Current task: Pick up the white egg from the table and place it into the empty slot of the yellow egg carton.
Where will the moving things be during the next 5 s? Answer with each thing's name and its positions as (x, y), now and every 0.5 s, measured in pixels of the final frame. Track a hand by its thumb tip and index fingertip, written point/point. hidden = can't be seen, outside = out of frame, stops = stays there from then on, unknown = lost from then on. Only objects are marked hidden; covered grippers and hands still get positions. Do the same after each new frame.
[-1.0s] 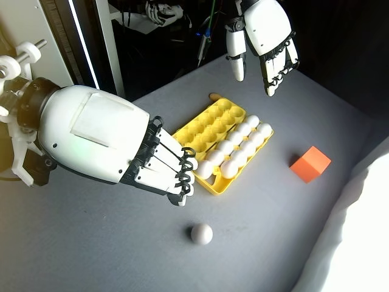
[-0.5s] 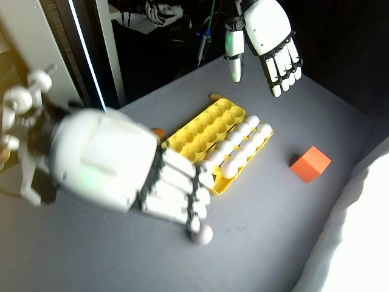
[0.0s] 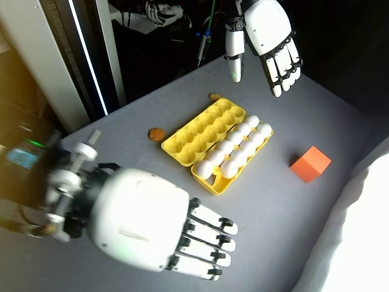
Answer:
left robot hand: (181, 209)/(235, 231) (190, 208)/(239, 229) (195, 220)/(242, 246) (195, 222)/(236, 245) (194, 226)/(227, 245) (193, 229)/(217, 242) (194, 229)/(214, 239) (200, 215)/(219, 224) (209, 192)/(228, 200) (216, 173)/(237, 181) (215, 172)/(243, 181)

